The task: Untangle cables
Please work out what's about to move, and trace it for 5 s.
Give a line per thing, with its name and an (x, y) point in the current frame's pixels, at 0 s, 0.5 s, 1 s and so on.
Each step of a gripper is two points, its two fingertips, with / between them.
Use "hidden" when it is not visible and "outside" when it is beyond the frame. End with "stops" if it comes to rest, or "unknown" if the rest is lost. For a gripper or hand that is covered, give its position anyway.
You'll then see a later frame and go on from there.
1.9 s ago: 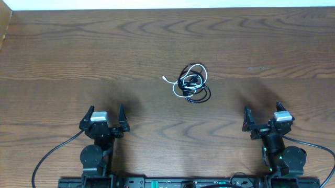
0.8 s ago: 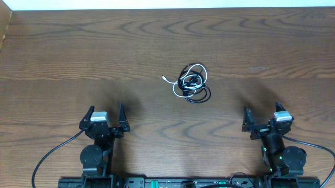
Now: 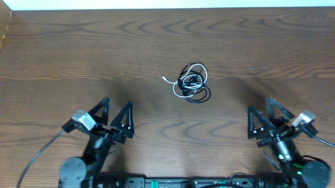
long black cable: (195, 85) (195, 85) (195, 85) (195, 85) (191, 81) (183, 74) (187, 69) (199, 66) (204, 69) (222, 50) (215, 64)
coiled black cable: (192, 83) (192, 83) (192, 83) (192, 83) (188, 83) (178, 86) (184, 83) (199, 76) (196, 80) stops
white cable: (189, 81) (189, 81) (189, 81) (189, 81) (186, 80) (179, 77) (185, 72) (199, 65) (209, 71) (218, 76) (217, 79)
robot's left gripper: (109, 98)/(130, 103) (128, 107)/(149, 102) (126, 114)/(148, 104) (122, 106)/(144, 98) (122, 106)/(144, 98) (135, 101)/(153, 92) (135, 100)/(153, 91) stops
robot's right gripper: (250, 106)/(268, 99) (238, 91)/(261, 92) (206, 82)/(223, 83) (186, 68)/(202, 71) (185, 77)/(185, 77) (175, 47)/(175, 47) (191, 8)/(191, 8) (190, 38)/(190, 38) (198, 18)/(198, 18) outside (206, 21)/(206, 21)

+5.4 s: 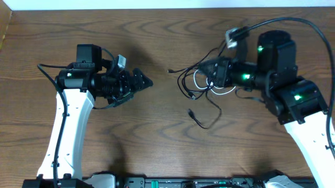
long black cable: (204, 85) (198, 95) (171, 100) (165, 99) (165, 99) (165, 99) (166, 98) (164, 89) (120, 74) (115, 50) (136, 30)
robot's left gripper: (134, 94)/(152, 83) (126, 93)/(141, 75) (113, 97)/(127, 76) (108, 114)/(126, 96) (112, 129)/(129, 116) (122, 128)/(139, 117) (130, 123)/(134, 120) (129, 98)/(130, 98) (101, 39)/(101, 38) (102, 11)/(103, 10) outside
robot's right gripper: (197, 68)/(197, 68) (171, 99)/(171, 99) (136, 122)/(149, 109) (161, 88)/(176, 80) (168, 87)/(185, 81) (169, 87)/(186, 81) (169, 87)/(187, 81) (170, 88)/(188, 83) (171, 89)/(189, 84) (173, 92)/(192, 87) (175, 95)/(195, 91)

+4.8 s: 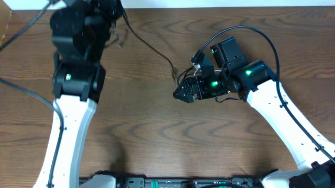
long black cable: (137, 32) (133, 28) (129, 23) (66, 44) (55, 44) (55, 44) (55, 44) (55, 43) (55, 42) (56, 41) (57, 39)
robot's left gripper: outside outside outside outside/(16, 8) (24, 64)/(41, 45) (66, 66)/(83, 51) (76, 70)/(90, 54) (79, 69)/(88, 58) (71, 52)/(80, 41) (84, 66)/(85, 65) (86, 66)/(86, 65)
robot's right gripper: (174, 95)/(194, 91) (173, 98)/(194, 93) (173, 98)/(194, 92) (174, 98)/(195, 93) (169, 109)/(191, 102) (168, 112)/(189, 104) (171, 110)/(194, 102) (173, 108)/(196, 100) stops

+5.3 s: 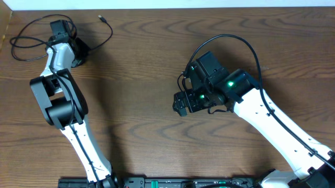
coiled black cable: (195, 81) (195, 81) (195, 81) (195, 81) (195, 81) (199, 80) (204, 77) (207, 75) stops
white cable: hidden (215, 81) (215, 81) (215, 81) (215, 81) (221, 71) (233, 53) (236, 58) (218, 61) (184, 72) (170, 79)
robot's left gripper: (83, 55)/(84, 55) (73, 36)/(87, 17) (152, 76)/(172, 67) (173, 84)/(193, 81) (163, 89)/(184, 85) (160, 89)/(181, 86) (160, 89)/(181, 86) (159, 89)/(180, 84) (161, 77)/(177, 68) (165, 65)/(173, 65) (166, 68)/(179, 71)
robot's right gripper: (174, 108)/(198, 100) (200, 91)/(225, 93) (247, 74)/(272, 86) (246, 67)/(269, 78) (219, 73)/(241, 84) (222, 73)/(222, 73) outside (270, 6)/(270, 6) (216, 32)/(216, 32) (195, 45)/(195, 45) (171, 41)/(171, 41)

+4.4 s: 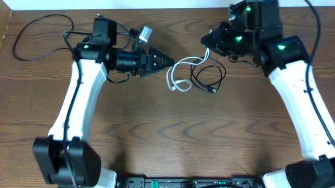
white cable: (187, 70) (172, 78) (164, 83) (163, 86) (164, 82) (135, 69) (85, 66) (62, 62) (58, 61) (56, 61) (54, 60)
robot's left gripper: (166, 67)/(173, 63) (167, 69)/(179, 72) (167, 63)/(179, 67) (171, 64)/(175, 65) (172, 55)/(173, 55) (127, 43)/(128, 42) (60, 36)/(61, 35) (29, 60)/(30, 54) (9, 91)/(9, 79) (47, 72)/(60, 58) (48, 83)/(65, 76)
robot's right gripper: (201, 41)/(201, 41) (173, 43)/(173, 43) (159, 50)/(159, 50) (159, 50)/(159, 50) (158, 38)/(172, 54) (192, 39)/(205, 55) (181, 52)/(198, 64) (171, 63)/(190, 72) (172, 62)/(192, 71) (173, 63)/(193, 72) (170, 66)/(192, 74)

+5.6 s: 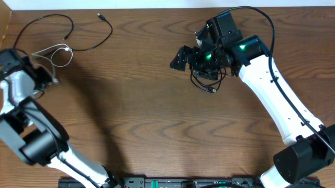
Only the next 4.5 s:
white cable: (53, 58) (48, 63) (38, 84) (40, 87) (43, 86) (45, 85) (48, 83) stops
robot's left gripper: (41, 82)/(41, 82) (22, 79)/(23, 79) outside (8, 81)/(9, 80) (34, 70)/(34, 69) (51, 75)/(52, 74) (60, 63)/(61, 60) (42, 74)/(44, 55) (12, 91)/(21, 68) (29, 114)/(35, 104)
robot's right gripper: (171, 66)/(194, 73) (172, 67)/(194, 74) (173, 68)/(195, 76) (173, 69)/(196, 77) (173, 69)/(196, 77) stops

